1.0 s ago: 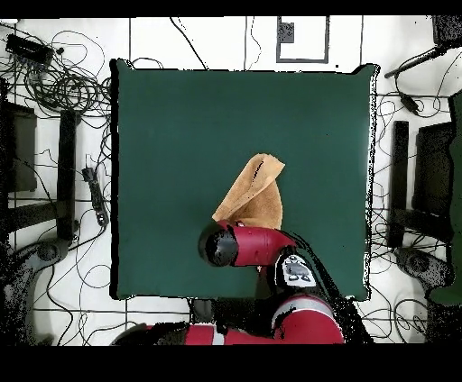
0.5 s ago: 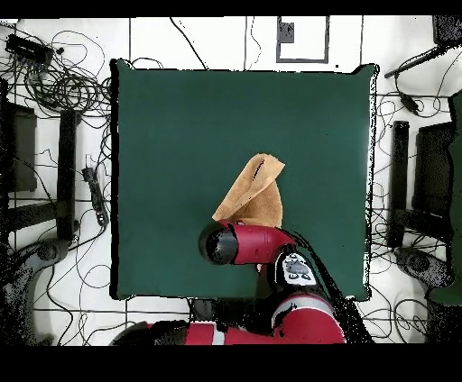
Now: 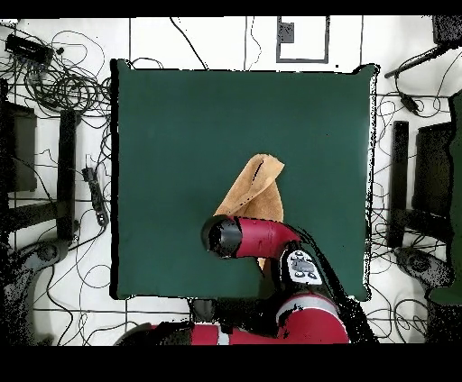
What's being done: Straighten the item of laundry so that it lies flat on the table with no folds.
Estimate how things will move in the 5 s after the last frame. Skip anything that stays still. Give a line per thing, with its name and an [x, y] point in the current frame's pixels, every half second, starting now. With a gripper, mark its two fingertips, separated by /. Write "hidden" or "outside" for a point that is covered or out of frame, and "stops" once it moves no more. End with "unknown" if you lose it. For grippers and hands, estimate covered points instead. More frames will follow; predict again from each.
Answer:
tan towel: [256, 209] [256, 209] [256, 209] [256, 209] [256, 208] [256, 208] [260, 208] [263, 205] [264, 204] [264, 204] [271, 198]
gripper: [230, 230]/[230, 230] [232, 236]/[232, 236] [232, 235]/[232, 235] [230, 232]/[230, 232] [229, 226]/[229, 226] [232, 222]/[232, 222] [261, 212]/[261, 212] [297, 201]/[297, 201] [303, 197]/[303, 197] [301, 194]/[301, 194] [320, 193]/[320, 193]

